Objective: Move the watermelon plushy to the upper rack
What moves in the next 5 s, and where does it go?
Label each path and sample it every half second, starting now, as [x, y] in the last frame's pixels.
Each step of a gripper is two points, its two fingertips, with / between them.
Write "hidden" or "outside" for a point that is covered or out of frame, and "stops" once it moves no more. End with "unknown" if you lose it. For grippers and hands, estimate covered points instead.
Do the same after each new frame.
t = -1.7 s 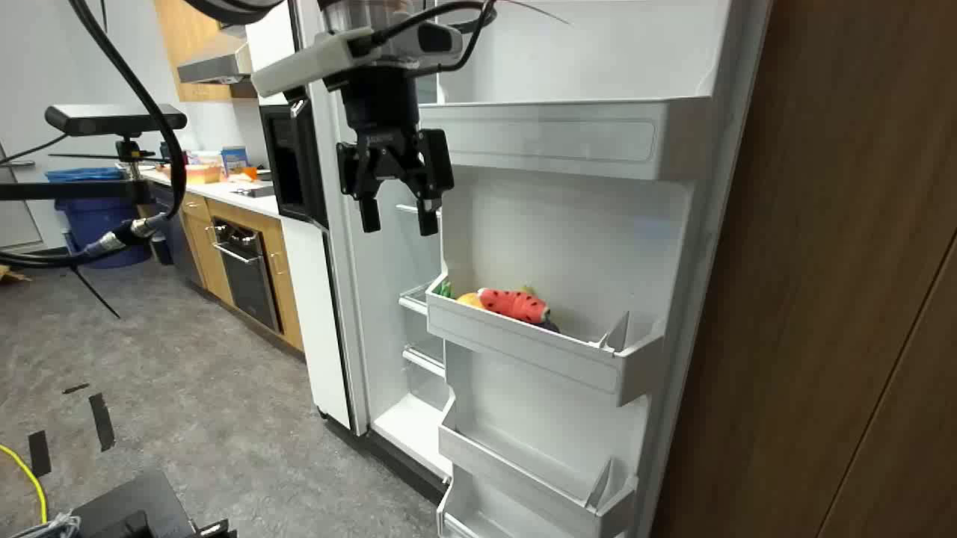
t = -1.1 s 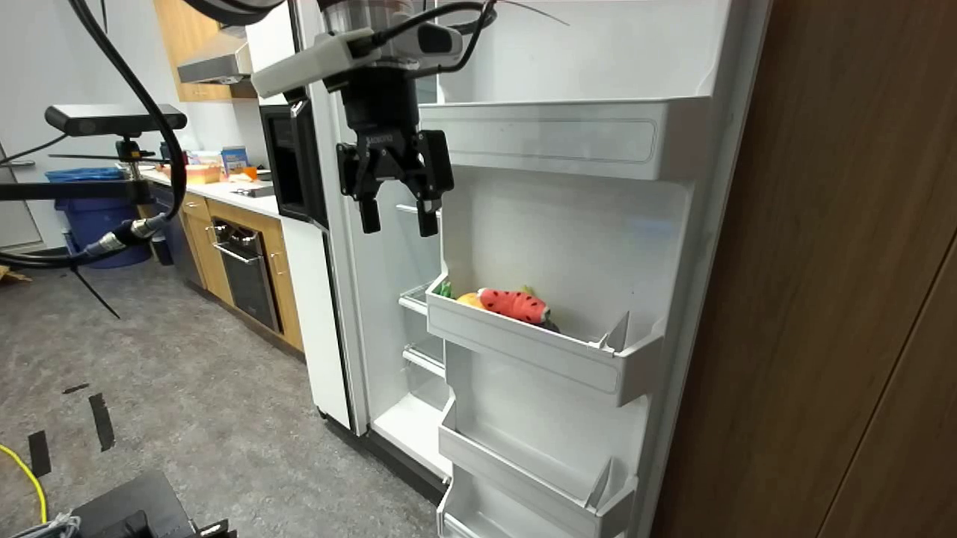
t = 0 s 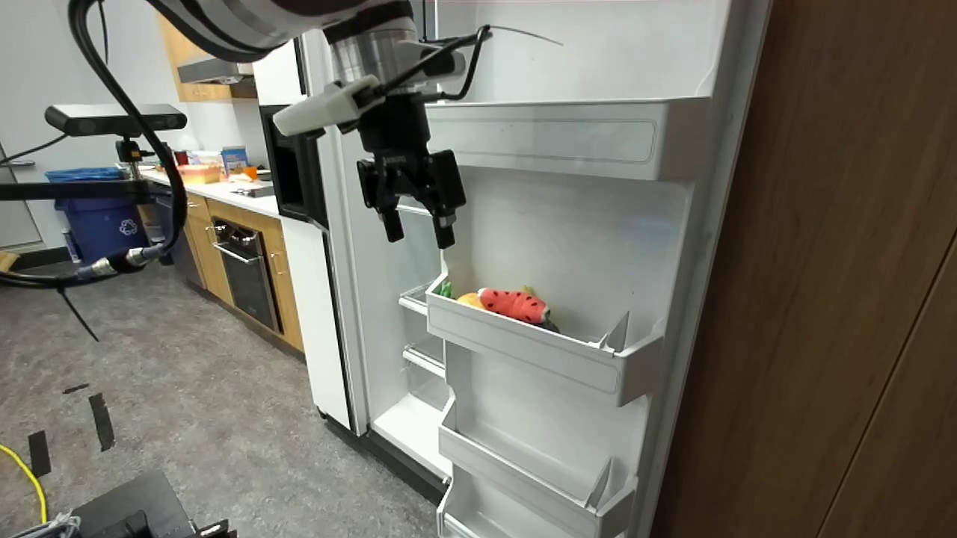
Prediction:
gripper: [446, 245]/[400, 240] [458, 289]/[415, 280] [457, 303]/[416, 291] [457, 304]/[417, 292] [466, 326]/[435, 306] [489, 308]/[462, 285] [497, 315]/[471, 293] [500, 312]/[473, 291] [548, 258]/[518, 240] [546, 263]/[517, 244] [543, 271]/[514, 252]

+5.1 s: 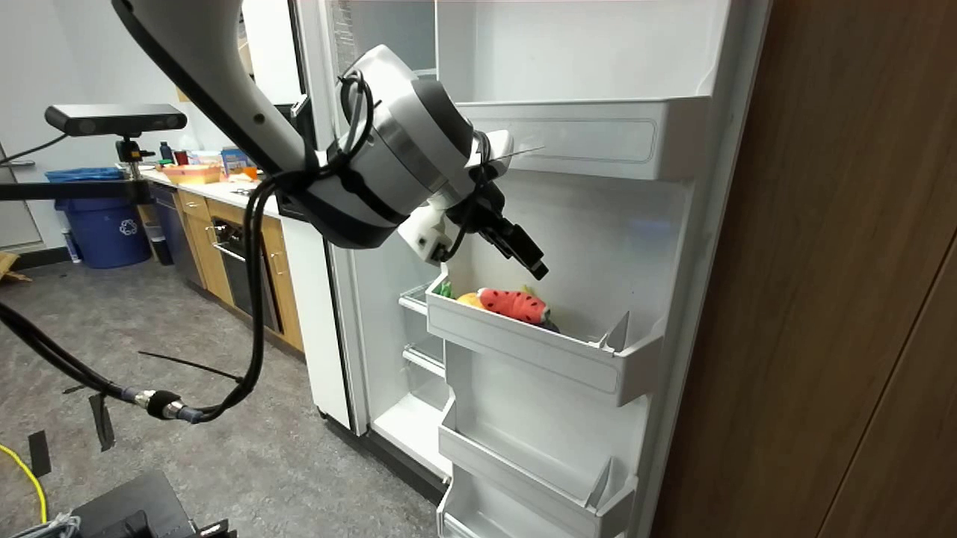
watermelon slice plushy: [513, 309] [513, 309] [513, 309] [513, 309] [513, 309] [518, 309] [524, 309] [508, 305] [493, 292] [475, 293] [458, 294]
gripper: [540, 275]/[511, 256] [536, 285]/[507, 268] [536, 285]/[507, 269] [533, 298]/[506, 281] [531, 303]/[504, 285] [522, 315]/[502, 298] [518, 311]/[512, 306] [499, 304]/[497, 302] [483, 291]/[481, 289] [460, 290]/[457, 288] [448, 294]/[446, 293]

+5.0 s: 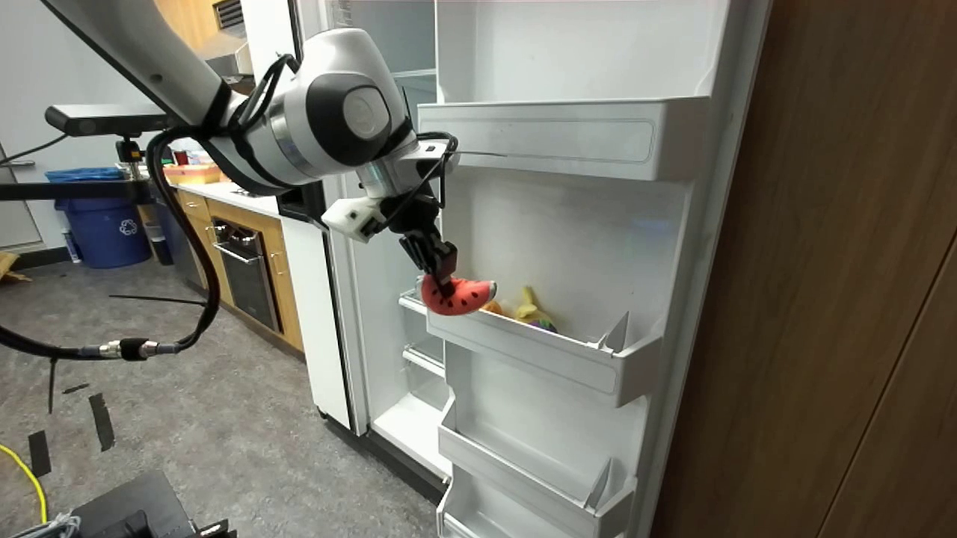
watermelon slice plushy: [458, 294] [455, 284] [458, 235] [465, 185] [459, 174] [449, 173] [441, 172] [442, 175] [429, 175] [414, 141] [441, 95]
gripper: [448, 294]/[446, 293] [446, 283]/[443, 282] [450, 236]/[447, 235] [459, 178]/[456, 178] [459, 159]/[455, 159] [431, 180]/[427, 180] [436, 170]/[432, 169] [436, 173]/[432, 173] [427, 175]/[423, 174] [404, 144]/[400, 144] [433, 85]/[429, 86]

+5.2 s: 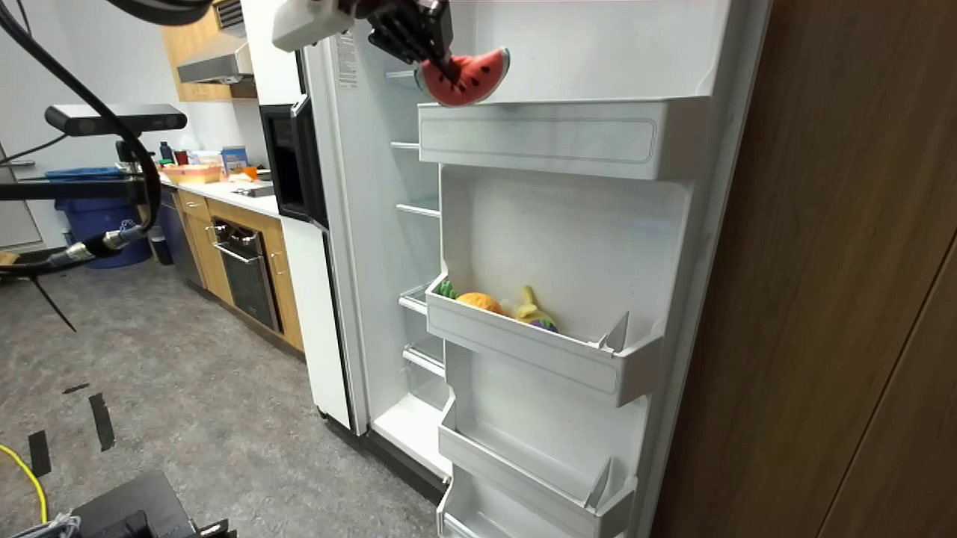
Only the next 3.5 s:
watermelon slice plushy: [464, 79] [495, 52] [523, 43] hidden hidden hidden hidden hidden
gripper: [455, 78]/[451, 78] [487, 50]/[483, 51] [515, 44]/[511, 45] [525, 55]/[509, 58] [507, 57]/[470, 62] [455, 59]/[416, 64] [430, 37]/[385, 50] [406, 49]/[355, 63]

